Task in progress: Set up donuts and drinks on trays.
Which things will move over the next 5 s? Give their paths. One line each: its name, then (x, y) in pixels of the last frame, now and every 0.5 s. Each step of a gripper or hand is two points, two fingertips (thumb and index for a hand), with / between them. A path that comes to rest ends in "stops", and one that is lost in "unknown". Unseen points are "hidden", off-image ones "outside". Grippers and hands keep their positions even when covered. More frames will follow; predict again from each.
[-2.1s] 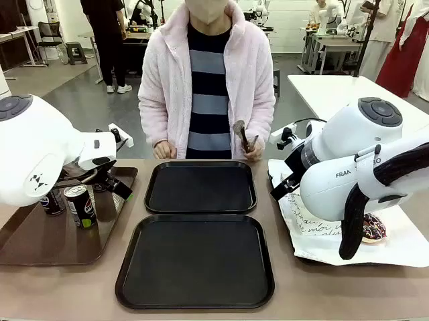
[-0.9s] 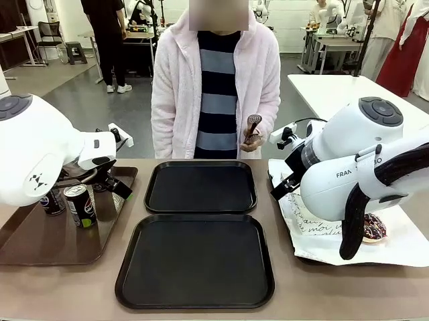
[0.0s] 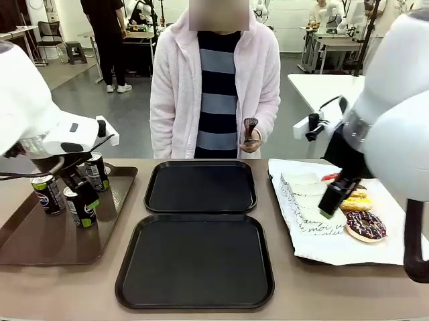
metal tongs: (249, 133) (240, 132) (238, 132) (236, 133) (237, 133) (249, 135) (312, 136) (349, 157) (346, 154) (315, 136) (298, 128)
red glazed donut: (338, 181) (338, 181) (338, 181) (338, 181) (338, 181) (338, 181) (338, 181) (338, 181) (339, 173) (329, 132) (301, 122)
white paper holder with lettering: (302, 185) (302, 185) (302, 185) (302, 185) (302, 185) (302, 185) (302, 185) (302, 185) (302, 185) (302, 185) (262, 166)
hand on the left: outside outside outside outside outside outside outside outside (191, 140)/(186, 143) (277, 167)/(280, 180) (242, 153)/(246, 163)
hand on the right: (247, 138)/(241, 146) (240, 136)/(235, 146) (238, 137)/(233, 147) (237, 137)/(232, 147) (237, 138)/(232, 147) (250, 138)/(247, 148) (308, 133)/(318, 145) (342, 148)/(357, 152) (340, 147)/(353, 148) (312, 137)/(314, 143) (296, 132)/(298, 139)
robot's left gripper: (93, 205)/(74, 183) (90, 203)/(71, 179) (78, 180)/(63, 177) (16, 147)/(25, 167) outside/(0, 183) outside outside outside outside outside (40, 153)/(12, 163)
robot's right gripper: (348, 189)/(324, 214) (357, 185)/(333, 211) (391, 179)/(374, 173) outside outside outside stops

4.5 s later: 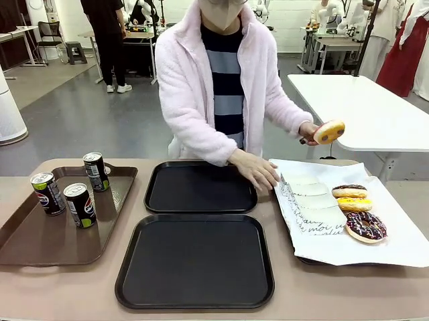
metal tongs: (315, 136) (298, 128) (283, 124) (273, 125) (263, 127) (258, 130) (247, 135) (245, 135) (258, 136) (334, 148) (346, 154)
red glazed donut: (329, 132) (301, 122) (275, 126) (254, 152) (232, 177) (230, 189) stops
white paper holder with lettering: (302, 185) (262, 166) (237, 160) (234, 174) (231, 189) (233, 196) stops
hand on the left: (277, 167)/(280, 180) (242, 153)/(246, 163) (220, 150)/(225, 159) (217, 162)/(222, 173) (214, 175)/(218, 188) (207, 172)/(203, 182) (185, 136)/(179, 139) (183, 136)/(177, 138) (187, 136)/(181, 138) (200, 136)/(195, 137) (216, 136)/(210, 140)
hand on the right: (312, 137)/(314, 143) (296, 132)/(298, 139) (282, 129)/(282, 137) (270, 130)/(268, 138) (257, 130)/(254, 140) (251, 132)/(248, 142) (241, 137)/(238, 147) (239, 138)/(237, 148) (253, 140)/(253, 149) (328, 140)/(346, 147) (340, 147)/(356, 152)
robot's left gripper: outside (40, 153)/(12, 163) (69, 167)/(37, 171) (71, 171)/(38, 174) (71, 172)/(39, 175) (78, 176)/(45, 179) (86, 182)/(51, 185) (89, 189)/(54, 191) (92, 195)/(57, 197) (96, 199)/(61, 200) (93, 204)/(67, 206)

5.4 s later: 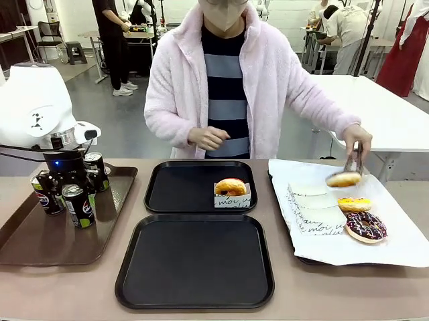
black Pepsi can: (79, 206) (71, 197) (46, 151) (48, 149) (61, 154) (93, 168) (80, 179) (73, 178) (135, 159) (156, 163) (160, 172)
metal tongs: (355, 159) (320, 134) (306, 122) (255, 122) (247, 124) (267, 129) (273, 130) (264, 130) (243, 129) (264, 134) (319, 147)
chocolate glazed donut: (343, 179) (320, 138) (302, 119) (232, 121) (210, 137) (224, 200) (245, 263) (244, 268) stops
white paper holder with lettering: (310, 196) (310, 196) (284, 162) (213, 151) (207, 152) (224, 214) (242, 275) stops
hand on the left: (229, 137)/(222, 142) (285, 181)/(294, 184) (269, 150)/(273, 164) (200, 136)/(204, 149) (193, 135)/(197, 149) (208, 194)/(210, 210) (223, 239)/(220, 257) (206, 196)/(199, 210) (176, 129)/(172, 132) (178, 128)/(174, 132) (188, 132)/(183, 135)
hand on the right: (349, 153)/(363, 156) (313, 130)/(326, 134) (307, 123)/(311, 130) (266, 119)/(267, 129) (257, 123)/(254, 134) (261, 131)/(261, 141) (266, 131)/(267, 138) (258, 132)/(259, 141) (240, 134)/(240, 143) (261, 136)/(264, 146) (314, 142)/(327, 152)
robot's left gripper: (90, 204)/(68, 205) (85, 198)/(63, 198) (61, 149)/(36, 150) (61, 145)/(36, 147) (68, 148)/(43, 149) (122, 170)/(101, 167) (80, 180)/(59, 174) (75, 185)/(56, 177) (142, 161)/(125, 156) (172, 165)/(156, 162) (174, 177)/(159, 173)

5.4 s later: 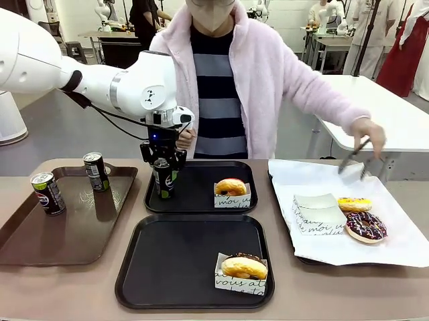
metal tongs: (363, 157) (382, 179) (373, 171) (321, 144) (303, 136) (298, 130) (263, 127) (244, 129) (251, 129) (263, 128) (258, 131)
yellow glazed donut: (354, 205) (354, 205) (352, 191) (319, 151) (305, 136) (296, 119) (243, 120) (212, 134) (216, 148) (225, 161) (227, 164)
white paper holder with lettering: (316, 207) (316, 207) (316, 207) (316, 207) (314, 207) (267, 160) (217, 149) (208, 149) (217, 158) (227, 170) (229, 172)
hand on the left: (196, 135)/(191, 138) (199, 134)/(195, 136) (202, 134)/(197, 136) (247, 146)/(245, 153) (284, 188)/(289, 188) (250, 150)/(253, 160) (201, 137)/(204, 149) (191, 136)/(196, 149) (200, 147)/(203, 159) (212, 161)/(211, 172) (189, 134)/(184, 136)
hand on the right: (357, 146)/(377, 157) (379, 168)/(395, 180) (371, 164)/(387, 169) (314, 142)/(324, 147) (296, 135)/(303, 143) (295, 133)/(298, 141) (267, 125)/(268, 136) (249, 121)/(247, 132) (252, 124)/(251, 133) (259, 127)/(260, 136) (252, 131)/(253, 140)
robot's left gripper: (173, 179)/(158, 175) (177, 179)/(156, 173) (178, 171)/(153, 164) (173, 160)/(145, 153) (163, 166)/(133, 157) (164, 166)/(135, 158) (95, 155)/(65, 152) (51, 151)/(17, 153) (53, 151)/(19, 154) (52, 157)/(19, 156) (51, 171)/(20, 168)

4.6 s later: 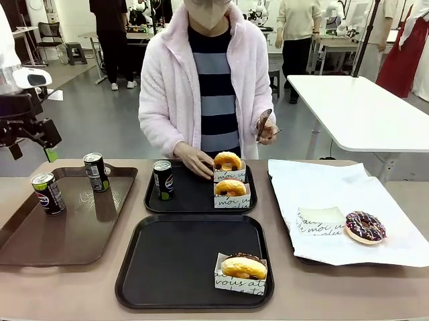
black Pepsi can: (48, 194) (48, 194) (48, 194) (48, 194) (48, 194) (48, 194) (48, 195) (48, 196) (30, 178) (21, 161) (26, 160)
metal tongs: (265, 128) (257, 131) (253, 133) (288, 151) (340, 177) (346, 183) (326, 161) (305, 141) (304, 137) (271, 124) (253, 122)
chocolate donut with sprinkles: (366, 227) (366, 227) (366, 227) (366, 227) (366, 229) (358, 215) (338, 174) (322, 144) (319, 137) (266, 119) (225, 122)
white paper holder with lettering: (321, 221) (321, 221) (321, 221) (321, 221) (321, 221) (321, 221) (320, 221) (320, 221) (296, 173) (207, 142) (204, 139)
hand on the left: (214, 164)/(213, 175) (188, 134)/(183, 137) (183, 135)/(179, 137) (185, 134)/(182, 137) (191, 132)/(188, 135) (206, 132)/(205, 135) (237, 136)/(242, 135) (300, 217)/(312, 223) (285, 167)/(290, 174) (192, 130)/(198, 143) (189, 126)/(193, 138)
hand on the right: (260, 128)/(261, 136) (251, 131)/(252, 140) (246, 132)/(248, 141) (276, 143)/(288, 149) (327, 163)/(340, 168) (332, 172)/(346, 178) (312, 156)/(326, 159) (291, 138)/(302, 144) (289, 136)/(300, 142) (271, 128)/(270, 137) (257, 121)/(256, 130)
robot's left gripper: (52, 160)/(20, 158) (51, 173)/(20, 170) (60, 182)/(31, 180) (64, 190)/(34, 187) (62, 193)/(32, 190) (61, 193)/(32, 191) (60, 197)/(37, 196) (58, 197)/(39, 196) (42, 179)/(20, 179) (34, 162)/(10, 164) (34, 164)/(11, 165)

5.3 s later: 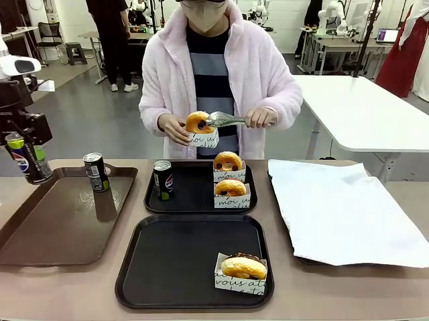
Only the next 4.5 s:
black Pepsi can: (29, 159) (64, 163) (96, 181) (59, 206) (58, 211) (90, 204) (118, 198) (125, 199) (145, 214) (156, 226)
metal tongs: (241, 120) (261, 118) (273, 120) (276, 122) (267, 124) (254, 124) (246, 123) (244, 125) (253, 122) (258, 122)
chocolate donut with sprinkles: (200, 124) (200, 129) (219, 168) (229, 210) (232, 227) stops
white paper holder with lettering: (202, 137) (204, 140) (223, 182) (232, 221) (234, 235) stops
hand on the left: (187, 124)/(189, 135) (187, 126)/(191, 138) (205, 162)/(206, 179) (215, 200)/(212, 219) (201, 173)/(197, 184) (181, 131)/(177, 134) (173, 132)/(169, 135) (176, 138)/(170, 141) outside outside
hand on the right: (249, 116)/(247, 126) (256, 122)/(253, 132) (264, 125)/(261, 135) (266, 125)/(263, 135) (257, 127)/(255, 136) (246, 128)/(244, 138) (238, 128)/(237, 138) (237, 130)/(236, 139) (247, 129)/(245, 138) (252, 130)/(249, 138)
robot's left gripper: (42, 160)/(20, 159) (75, 164)/(55, 161) (109, 184)/(92, 178) (64, 211)/(50, 203) (50, 221)/(38, 212) (106, 207)/(94, 197) (130, 203)/(118, 193) (132, 206)/(120, 195) (158, 225)/(145, 212) (163, 235)/(150, 222)

